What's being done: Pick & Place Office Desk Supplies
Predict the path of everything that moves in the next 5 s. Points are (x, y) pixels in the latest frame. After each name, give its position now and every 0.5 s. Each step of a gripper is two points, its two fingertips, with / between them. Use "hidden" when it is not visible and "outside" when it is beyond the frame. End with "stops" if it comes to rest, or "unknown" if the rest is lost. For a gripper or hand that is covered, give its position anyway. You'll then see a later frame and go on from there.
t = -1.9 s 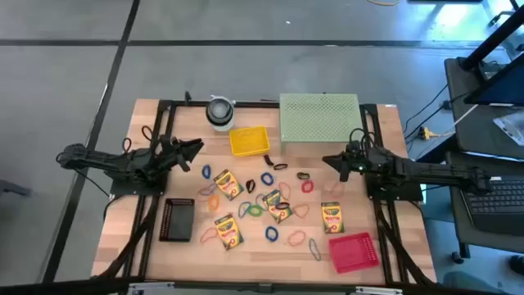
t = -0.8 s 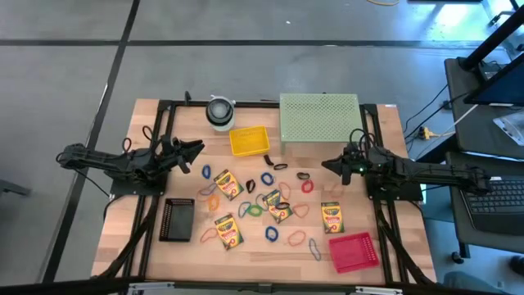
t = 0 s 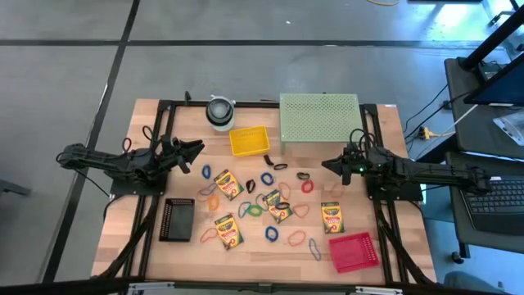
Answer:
robot's left gripper: (202, 142)/(204, 145) (202, 142)/(204, 145) (202, 142)/(204, 145) (202, 141)/(204, 145) (203, 143)/(204, 145) (202, 139)/(203, 142) (212, 149)/(214, 154) (215, 154)/(217, 160) stops
robot's right gripper: (322, 164)/(322, 163) (322, 164)/(322, 164) (322, 164)/(322, 163) (322, 164)/(322, 163) (322, 164)/(322, 163) (332, 163)/(332, 162) (335, 186)/(336, 184) (339, 198)/(339, 196) (329, 203)/(330, 197) (331, 201)/(332, 193) (331, 196)/(332, 193)

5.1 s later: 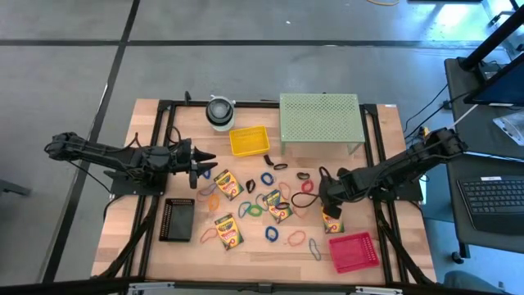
robot's right gripper: (331, 194)/(332, 194) (326, 195)/(326, 195) (333, 210)/(333, 209) (357, 243)/(357, 243) (353, 251)/(353, 251) (350, 253)/(350, 253) (347, 261)/(355, 255) (345, 262)/(355, 257) (348, 257)/(355, 254) (340, 241)/(346, 238) (328, 216)/(335, 214)

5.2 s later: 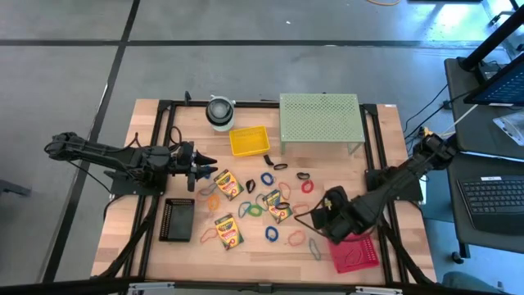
yellow crayon box: (332, 217) (332, 217) (332, 217) (332, 217) (332, 217) (332, 217) (332, 218) (331, 219) (324, 216) (309, 206) (294, 200)
robot's left gripper: (217, 160)/(218, 166) (217, 160)/(218, 166) (217, 161)/(218, 167) (217, 162)/(218, 168) (217, 162)/(218, 168) (217, 162)/(218, 168) (217, 163)/(218, 169) (217, 163)/(218, 169) (217, 163)/(218, 168) (225, 160)/(225, 164) (241, 169)/(242, 170)
robot's right gripper: (324, 212)/(333, 210) (324, 218)/(343, 215) (323, 213)/(343, 210) (323, 214)/(343, 212) (323, 214)/(342, 213) (324, 214)/(340, 213) (324, 214)/(339, 213) (323, 216)/(337, 215) (316, 212)/(330, 211) (301, 198)/(312, 197) (285, 197)/(294, 193)

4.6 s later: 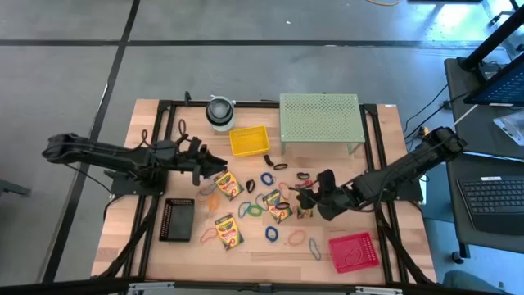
yellow crayon box: (305, 204) (291, 199) (289, 202) (286, 201) (283, 198) (281, 195) (279, 196) (279, 197) (279, 196) (279, 193) (276, 188)
robot's left gripper: (228, 161)/(228, 165) (246, 169)/(247, 170) (270, 182)/(271, 181) (272, 185)/(275, 182) (275, 180)/(277, 178) (276, 185)/(279, 183) (276, 184)/(278, 183) (277, 183)/(277, 183) (277, 184)/(277, 184) (276, 181)/(276, 181) (272, 172)/(272, 172)
robot's right gripper: (296, 197)/(307, 196) (284, 198)/(293, 193) (284, 203)/(290, 193) (281, 203)/(285, 193) (279, 196)/(284, 186) (275, 194)/(280, 185) (274, 197)/(278, 188) stops

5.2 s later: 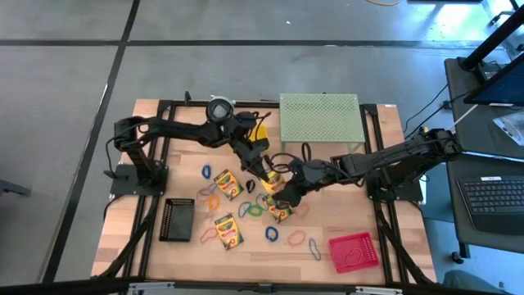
yellow crayon box: (275, 186) (266, 175) (263, 162) (257, 147) (251, 134) (253, 133) (255, 134) (253, 136) stops
robot's left gripper: (267, 168)/(267, 168) (256, 152)/(256, 152) (253, 146)/(253, 146) (245, 133)/(245, 133) (239, 123)/(239, 123) (242, 124)/(242, 124) (245, 125)/(245, 125) stops
robot's right gripper: (273, 198)/(279, 191) (272, 197)/(279, 190) (271, 195)/(278, 188) (271, 195)/(278, 188) (271, 194)/(278, 188) (269, 192)/(276, 186) (269, 192)/(276, 186) (267, 190)/(274, 184) stops

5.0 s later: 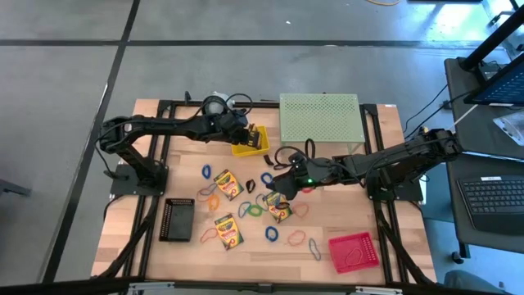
robot's left gripper: (246, 129)/(246, 129) (241, 133)/(245, 134) (237, 139)/(244, 141) (234, 140)/(241, 143) (226, 136)/(234, 140) (221, 160)/(225, 166) (216, 159)/(221, 165) (215, 163)/(220, 168) (218, 162)/(222, 167) (218, 164)/(222, 169) (220, 168)/(223, 172)

